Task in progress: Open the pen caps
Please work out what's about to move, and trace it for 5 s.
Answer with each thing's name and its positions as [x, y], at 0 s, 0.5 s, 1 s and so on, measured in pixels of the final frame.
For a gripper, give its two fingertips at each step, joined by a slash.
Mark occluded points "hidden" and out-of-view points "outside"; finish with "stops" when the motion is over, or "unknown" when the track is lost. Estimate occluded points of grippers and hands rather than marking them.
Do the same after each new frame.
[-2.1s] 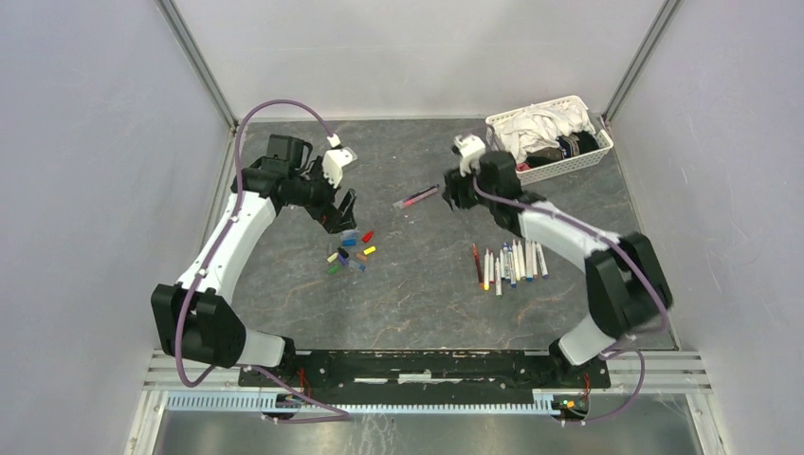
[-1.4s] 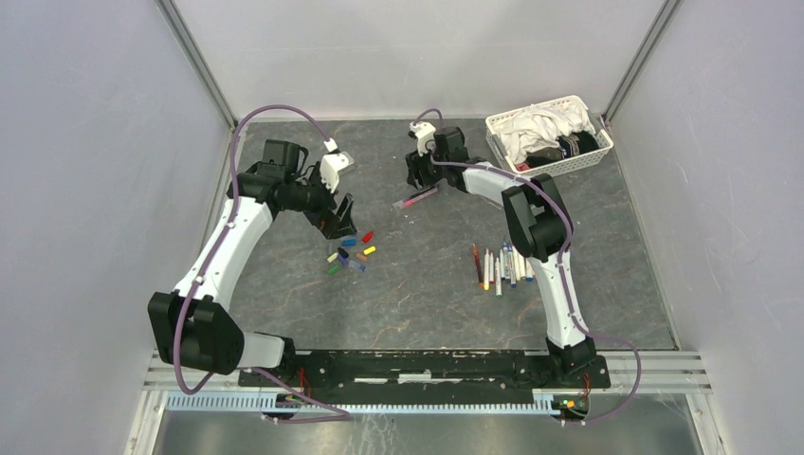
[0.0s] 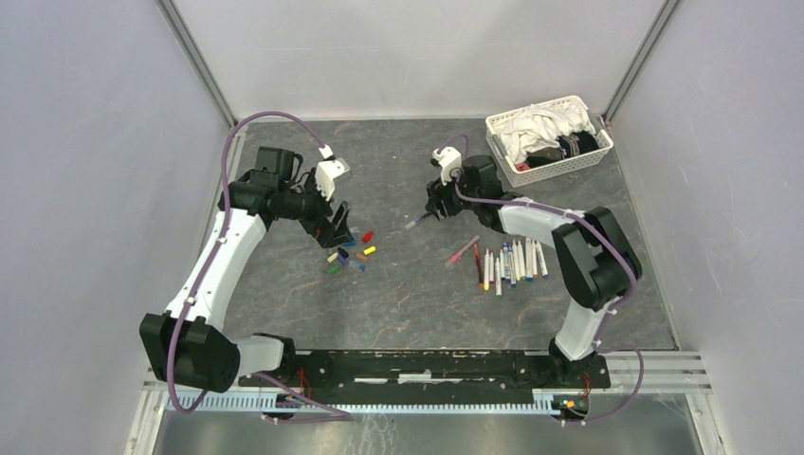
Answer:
pink pen: [462, 250] [465, 255] [465, 255] hidden hidden [468, 236] [465, 231] [448, 235] [419, 246] [395, 257] [394, 264]
translucent pink pen cap: [452, 259] [454, 262] [454, 263] hidden hidden hidden [453, 224] [436, 228] [406, 239] [382, 249] [380, 256]
robot's left gripper: [334, 214]/[352, 238] [334, 216]/[352, 239] [334, 217]/[352, 240] [333, 217]/[351, 241] [333, 218]/[351, 242] [332, 218]/[350, 241] [334, 216]/[351, 240] [344, 223]/[357, 247] [374, 235]/[379, 260] [379, 252]/[379, 258] [378, 263]/[378, 264]
robot's right gripper: [427, 207]/[441, 195] [461, 250]/[480, 242] [455, 252]/[472, 243] [456, 270]/[464, 251] [450, 249]/[454, 237] [453, 232]/[458, 222] [468, 229]/[469, 229] [437, 226]/[437, 226] [395, 253]/[395, 253] [391, 253]/[391, 253] [388, 263]/[389, 254]

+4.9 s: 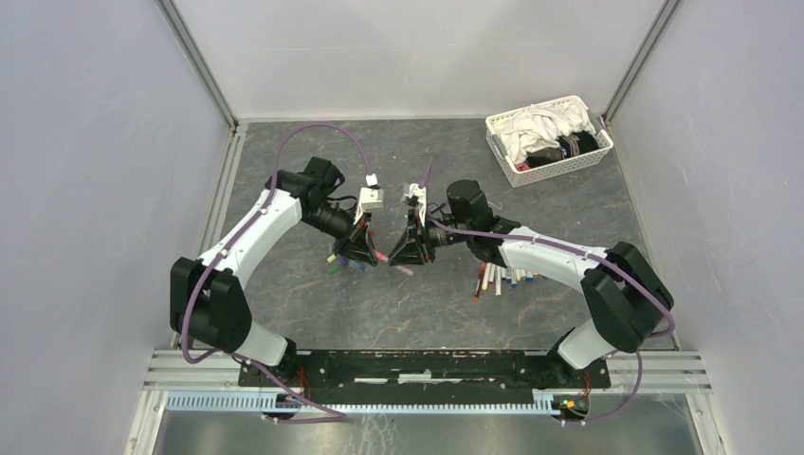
pink pen: [394, 263] [393, 266] [394, 264] [423, 263] [451, 263] [463, 264] stops
translucent pink pen cap: [381, 255] [379, 259] [382, 255] hidden hidden hidden [377, 236] stops
robot's left gripper: [378, 261]/[378, 262] [377, 263]/[377, 265] [378, 258]/[378, 260] [358, 240]/[358, 241] [369, 252]/[369, 253] [372, 243]/[376, 250] [368, 221]/[377, 237] [329, 183]/[349, 207] [332, 198]/[350, 222] stops
robot's right gripper: [389, 261]/[390, 257] [386, 264]/[386, 259] [390, 268]/[390, 267] [435, 296]/[435, 296] [449, 269]/[449, 268] [463, 266]/[469, 264] [461, 257]/[471, 255] [425, 211]/[437, 197] [420, 218]/[426, 203] [427, 218]/[429, 213] [426, 220]/[426, 220]

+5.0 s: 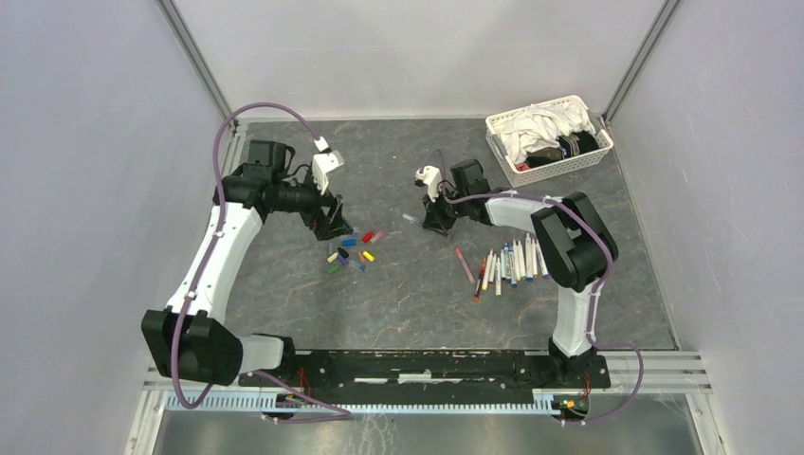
dark blue pen: [425, 225] [403, 247] [397, 257] [397, 260] [397, 261] [431, 283] hidden hidden hidden [506, 263] [506, 263]
clear pen cap: [410, 219] [386, 241] [381, 251] [380, 254] [380, 255] hidden hidden hidden [381, 245] stops
robot's left gripper: [338, 205]/[353, 230] [364, 232]/[369, 254] [376, 254]/[377, 263] [378, 259]/[378, 261] [376, 260]/[376, 262] [356, 233]/[356, 235] [363, 254]/[364, 257] [365, 237]/[373, 252] [351, 204]/[368, 228] [314, 180]/[342, 200] [283, 208]/[313, 216]
robot's right gripper: [424, 224]/[424, 224] [394, 245]/[394, 245] [388, 251]/[388, 251] [388, 264]/[388, 259] [384, 262]/[384, 262] [416, 286]/[416, 286] [452, 257]/[452, 257] [489, 254]/[489, 254] [493, 256]/[500, 256] [494, 248]/[516, 247] [543, 232]/[580, 241]

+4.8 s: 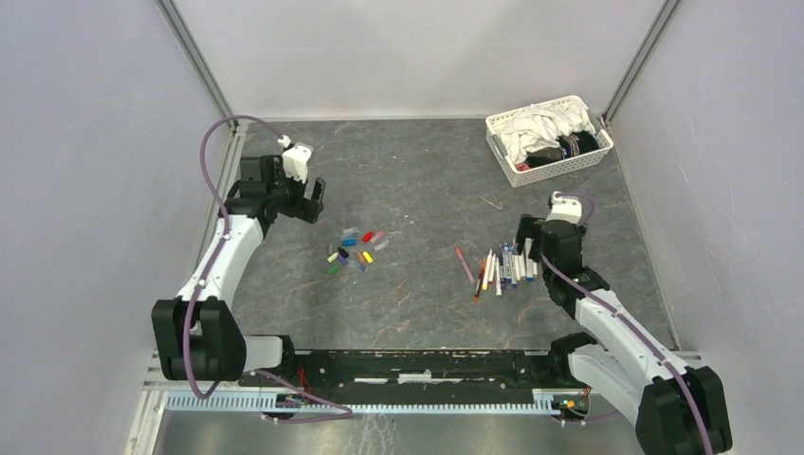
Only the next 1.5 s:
robot's left gripper: [291, 194]/[321, 206] [291, 219]/[320, 225] [294, 219]/[323, 224] [289, 210]/[320, 214]
robot's right gripper: [522, 235]/[558, 240] [566, 245]/[602, 258] [570, 226]/[606, 241] [551, 219]/[589, 224]

